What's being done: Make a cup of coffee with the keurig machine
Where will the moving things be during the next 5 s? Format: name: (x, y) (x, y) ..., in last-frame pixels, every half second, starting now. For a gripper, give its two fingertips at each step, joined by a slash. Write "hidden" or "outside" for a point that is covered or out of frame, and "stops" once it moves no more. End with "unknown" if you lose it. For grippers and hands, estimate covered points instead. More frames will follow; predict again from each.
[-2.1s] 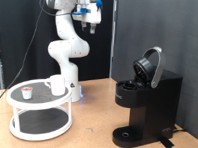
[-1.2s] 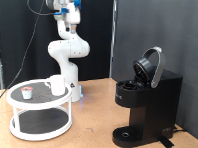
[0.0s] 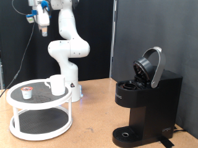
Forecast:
white coffee pod with orange lid: (27, 93) (27, 93) (27, 93) (27, 93) (27, 93) (27, 93) (27, 93) (27, 93) (27, 91) (27, 86) (27, 80)
gripper: (42, 34)/(44, 36) (37, 35)/(39, 37) (32, 44)/(33, 47) (24, 60)/(25, 64) (24, 73)/(24, 77) (25, 81)/(25, 85) (25, 85)/(25, 90) (25, 88)/(25, 93) (26, 89)/(27, 93) (27, 89)/(27, 92) (26, 78)/(27, 81)

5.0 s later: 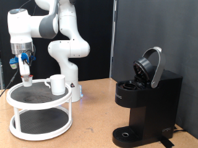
white coffee pod with orange lid: (27, 80) (38, 76) (53, 72) (66, 67) (77, 63) (89, 58) (105, 51) (119, 49) (124, 55) (125, 67) (126, 76)
gripper: (26, 78)/(27, 81) (37, 74)/(38, 76) (52, 70)/(52, 72) (63, 64)/(64, 66) (75, 61)/(76, 63) (86, 56)/(88, 58) (102, 49)/(105, 51) (119, 46)/(122, 48) (119, 52)/(123, 54) (122, 66)/(126, 68) (123, 75)/(127, 78)

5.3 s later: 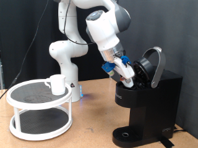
white coffee pod with orange lid: (127, 81) (129, 84) (130, 86) stops
gripper: (124, 78)/(127, 81) (124, 79)/(130, 84) (124, 70)/(131, 75) (124, 64)/(132, 69) (128, 46)/(135, 48) (130, 39)/(137, 41) (144, 33)/(153, 34) (159, 33)/(168, 34) (166, 35)/(175, 36) (166, 41)/(168, 41) (162, 50)/(162, 50)

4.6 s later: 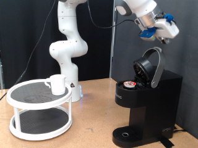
black Keurig lid with silver handle: (149, 67) (149, 67) (146, 67) (141, 69) (139, 72) (137, 74) (136, 77) (136, 79) (135, 80) stops
gripper: (165, 43)/(166, 43) (162, 50)/(162, 50) (157, 49)/(157, 49) (145, 51)/(145, 51) (137, 54)/(137, 54) (132, 58)/(132, 58) (126, 63)/(126, 63) (123, 68)/(123, 68) (121, 72)/(121, 72) (118, 77)/(118, 77) (122, 73)/(122, 73)

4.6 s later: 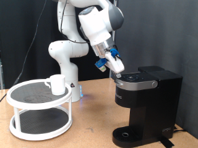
gripper: (118, 77)/(118, 77) (124, 69)/(124, 69) (126, 62)/(126, 62) (119, 59)/(119, 59) (106, 57)/(106, 57) (101, 57)/(101, 57) (83, 56)/(83, 56) (72, 55)/(72, 55) (65, 56)/(65, 56) (53, 56)/(53, 56) (47, 59)/(47, 59)

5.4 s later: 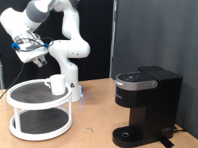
white mug: (57, 85) (57, 85) (57, 85) (57, 85) (57, 85) (57, 85) (58, 78) (62, 73) (71, 76) (83, 80) (93, 85)
gripper: (44, 65)/(43, 66) (46, 72)/(41, 75) (48, 77)/(42, 81) (50, 79)/(44, 83) (48, 81)/(45, 82) (47, 81)/(47, 82) (49, 74)/(49, 74) (50, 69)/(50, 69) (60, 73)/(60, 73) (72, 76)/(72, 76) (82, 81)/(82, 81)

